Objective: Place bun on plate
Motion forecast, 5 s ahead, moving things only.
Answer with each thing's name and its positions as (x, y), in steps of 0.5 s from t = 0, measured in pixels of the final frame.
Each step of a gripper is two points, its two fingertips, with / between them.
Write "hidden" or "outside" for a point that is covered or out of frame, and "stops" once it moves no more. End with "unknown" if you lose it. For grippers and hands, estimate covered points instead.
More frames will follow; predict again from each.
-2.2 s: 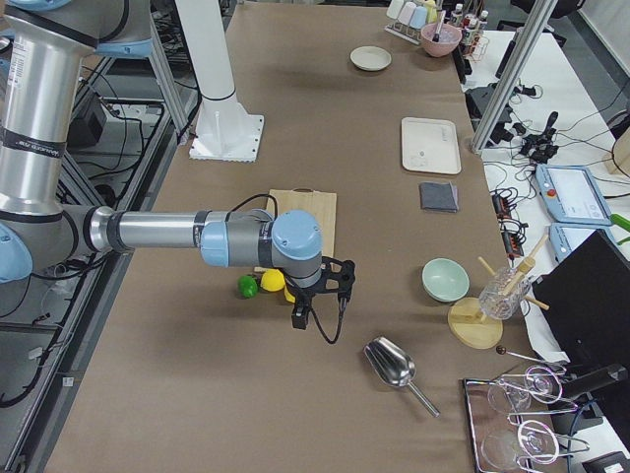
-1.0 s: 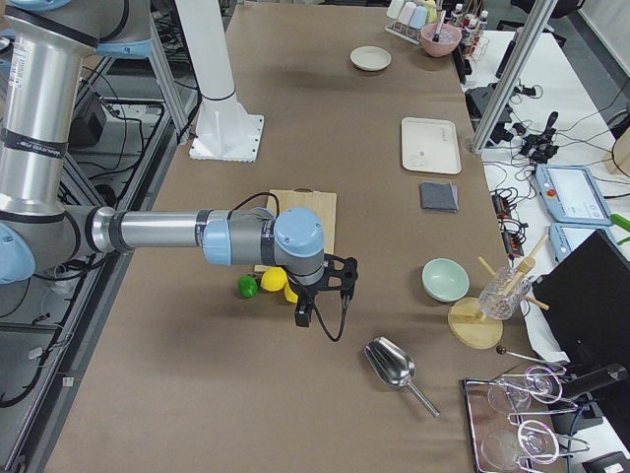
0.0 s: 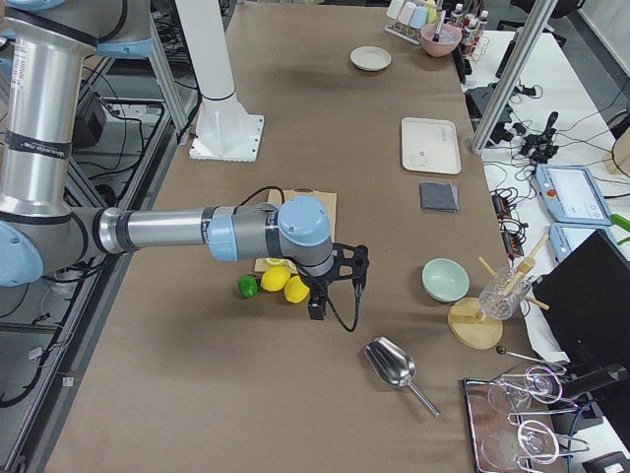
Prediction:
robot's left gripper: outside outside (362, 2)/(358, 9) (363, 26)/(361, 33) (365, 37)/(364, 43) (365, 40)/(364, 47) (365, 43)/(365, 49) (365, 47)/(365, 49) (365, 47)/(364, 50) (367, 49)/(367, 49) (375, 54)/(375, 54)
robot's right gripper: (326, 277)/(322, 313) (331, 275)/(332, 310) (334, 260)/(337, 293) (337, 243)/(339, 272) (339, 237)/(340, 266) stops

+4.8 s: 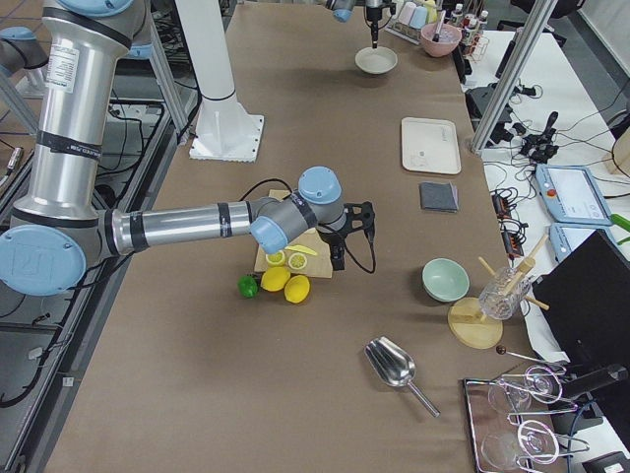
round cream plate: (376, 60) (380, 76) (368, 96) (355, 115) (343, 134) (340, 138) stops
small pale bun: hidden hidden hidden hidden (304, 226) (304, 226) (304, 226) (304, 226) (304, 226) (305, 223) (312, 204)
robot's left gripper: (372, 49)/(372, 49) (373, 66)/(374, 66) (362, 95)/(362, 95) (346, 116)/(346, 116) (338, 122)/(338, 122) (339, 114)/(340, 117) (367, 61)/(367, 70) (377, 37)/(377, 46) (375, 36)/(375, 45) (375, 35)/(374, 44) (386, 7)/(383, 17)
robot's right gripper: (339, 237)/(341, 266) (340, 237)/(341, 266) (345, 230)/(346, 259) (350, 222)/(350, 249) (347, 217)/(346, 244) (340, 210)/(337, 235) (324, 217)/(320, 241) (311, 213)/(306, 235) (303, 215)/(301, 235) (303, 224)/(302, 231) (311, 212)/(311, 214)

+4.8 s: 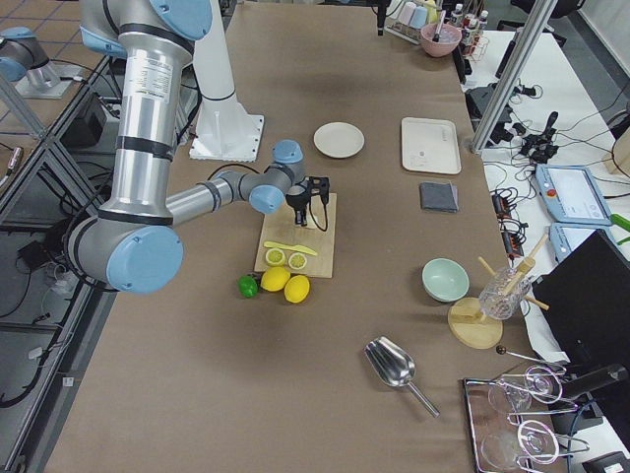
small pale bun: (306, 220) (318, 187) (330, 155) (335, 141) (335, 143) (334, 146) hidden hidden hidden (334, 147) (334, 147)
robot's left gripper: (380, 25)/(378, 34) outside outside outside outside outside outside/(360, 0) stops
robot's right gripper: (305, 221)/(305, 224) (319, 193)/(319, 195) (333, 151)/(332, 153) (336, 133)/(333, 143) (338, 129)/(332, 143) (354, 128)/(349, 143) (379, 130)/(375, 147) (391, 159)/(391, 179) (375, 227)/(379, 253) (331, 284)/(332, 316) (324, 294)/(323, 327)

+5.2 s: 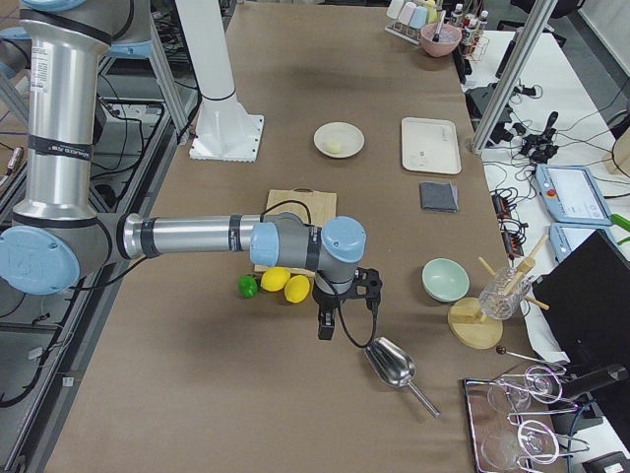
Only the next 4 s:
robot's right gripper: (323, 301)/(323, 335) (323, 312)/(322, 346) (318, 315)/(316, 350) (319, 314)/(318, 349) (319, 313)/(318, 348) (320, 311)/(319, 346) stops

